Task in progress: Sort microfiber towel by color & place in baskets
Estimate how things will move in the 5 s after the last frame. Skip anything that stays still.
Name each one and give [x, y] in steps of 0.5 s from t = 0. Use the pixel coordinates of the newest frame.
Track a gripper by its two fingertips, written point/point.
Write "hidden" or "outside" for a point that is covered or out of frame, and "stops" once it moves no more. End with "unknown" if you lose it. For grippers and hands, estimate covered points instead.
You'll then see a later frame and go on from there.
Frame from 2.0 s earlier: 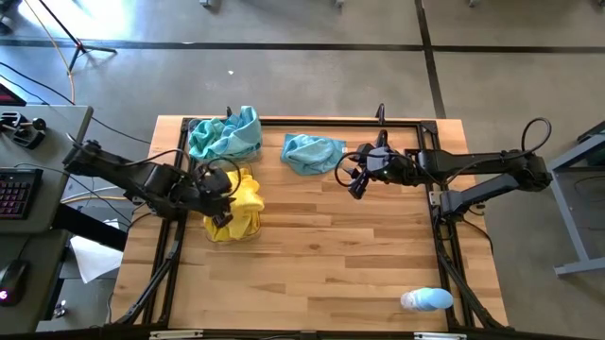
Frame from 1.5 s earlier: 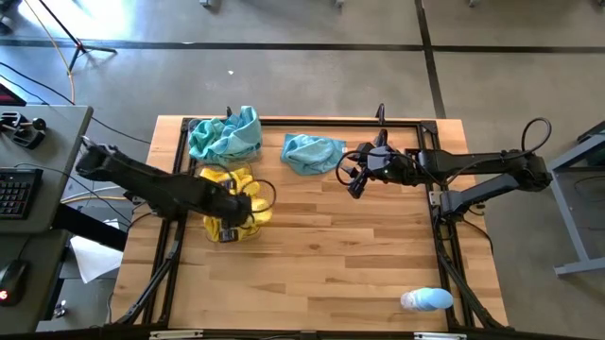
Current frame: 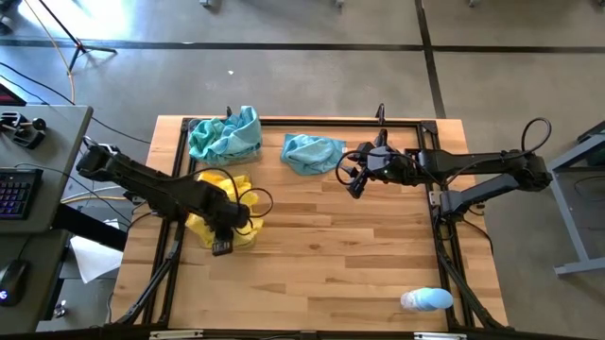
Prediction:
robot's left gripper: [230, 234]/[230, 241] [231, 202]/[231, 210] [219, 195]/[219, 203] [215, 189]/[214, 198] [211, 196]/[211, 204] [216, 205]/[215, 212] [221, 218]/[220, 224] [217, 222]/[217, 228] [220, 217]/[220, 223] [218, 215]/[219, 221] [240, 200]/[242, 206]
robot's right gripper: [342, 167]/[348, 159] [322, 177]/[327, 168] [275, 188]/[279, 178] [235, 206]/[239, 196] [269, 205]/[274, 196] [276, 220]/[281, 210] [288, 238]/[293, 229] [306, 240]/[312, 231] [322, 232]/[327, 223] [326, 228]/[332, 221] [343, 212]/[348, 205]

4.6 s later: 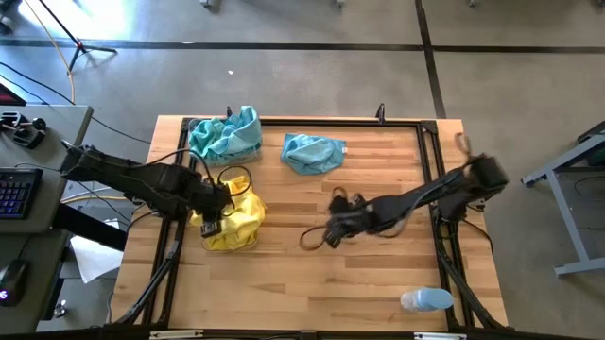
robot's left gripper: [220, 213]/[221, 219] [247, 200]/[249, 206] [250, 207]/[254, 212] [250, 208]/[255, 212] [250, 210]/[250, 211] [242, 200]/[242, 200] [255, 198]/[257, 199] [242, 206]/[253, 212] [244, 209]/[249, 212] [247, 209]/[247, 209] [252, 208]/[255, 211]
robot's right gripper: [327, 223]/[333, 216] [345, 210]/[350, 204] [347, 213]/[351, 204] stops

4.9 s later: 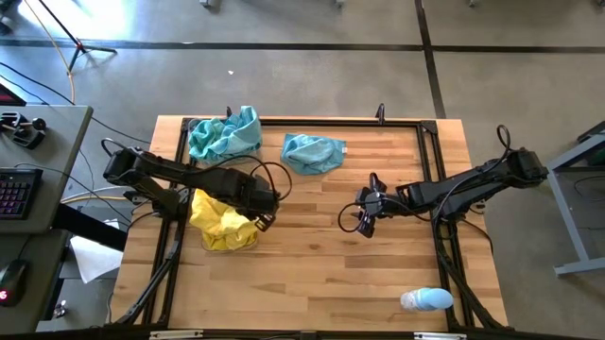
robot's left gripper: [252, 209]/[254, 210] [260, 208]/[263, 214] [249, 219]/[250, 227] [236, 216]/[236, 216] [225, 203]/[225, 203] [212, 194]/[212, 194] [201, 207]/[201, 207] [234, 209]/[234, 209] [239, 218]/[239, 218] [240, 216]/[241, 220] [241, 210]/[243, 215]

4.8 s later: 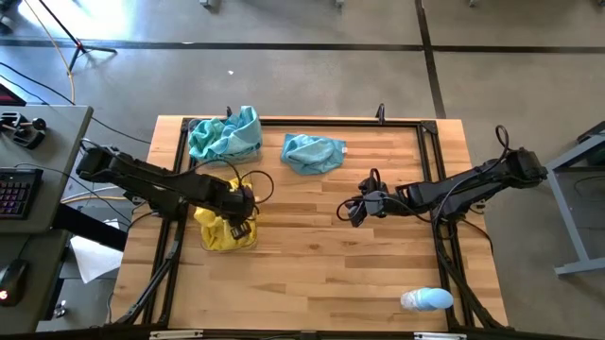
light blue microfiber towel: [312, 153] [312, 153] [312, 153] [312, 153] [312, 153] [312, 153] [312, 153] [314, 154] [312, 152] [308, 149] [296, 168]
robot's left gripper: [242, 213]/[244, 219] [238, 206]/[240, 211] [228, 207]/[231, 211] [220, 216]/[223, 221] [222, 220]/[224, 225] [230, 206]/[231, 212] [224, 204]/[225, 210] [216, 202]/[219, 207] [230, 178]/[233, 184] [262, 156]/[267, 168] [297, 156]/[302, 173]
robot's right gripper: [346, 205]/[352, 200] [346, 205]/[352, 200] [345, 205]/[351, 199] [342, 204]/[347, 197] [333, 182]/[338, 176] [318, 162]/[325, 156] [304, 167]/[310, 160] [310, 171]/[315, 166] [316, 165]/[316, 165] [320, 153]/[320, 153] [297, 164]/[297, 164]

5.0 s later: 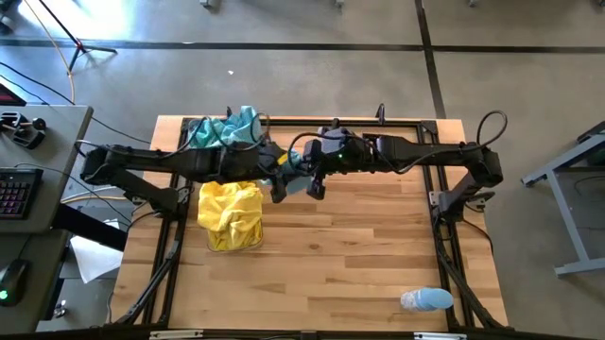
light blue microfiber towel: [296, 168] [272, 156] [232, 135] stops
robot's left gripper: [297, 156]/[302, 173] [283, 149]/[284, 150] [227, 119]/[227, 119] [229, 128]/[229, 128] [238, 145]/[238, 145] [240, 145]/[242, 149] [234, 132]/[238, 138] [227, 120]/[231, 128] [227, 128]/[230, 135] [222, 130]/[228, 136] [224, 121]/[230, 127]
robot's right gripper: [297, 164]/[297, 164] [297, 164]/[299, 157] [313, 171]/[320, 158] [313, 172]/[321, 160] [313, 174]/[322, 163] [313, 172]/[324, 162] [317, 168]/[328, 158] [317, 165]/[329, 156] [317, 165]/[329, 156] [318, 167]/[329, 156] [323, 168]/[334, 156]

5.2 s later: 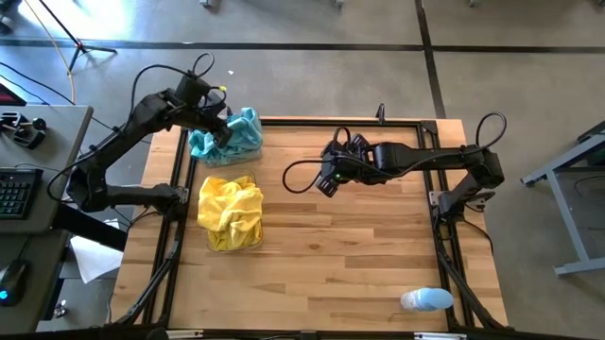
robot's left gripper: [226, 125]/[231, 131] [228, 131]/[234, 137] [228, 142]/[234, 147] [227, 138]/[233, 143] [222, 128]/[228, 133] [242, 136]/[243, 136] [254, 173]/[254, 173] [245, 189]/[245, 189] [233, 201]/[233, 201] [233, 204]/[233, 204] [237, 200]/[237, 200]

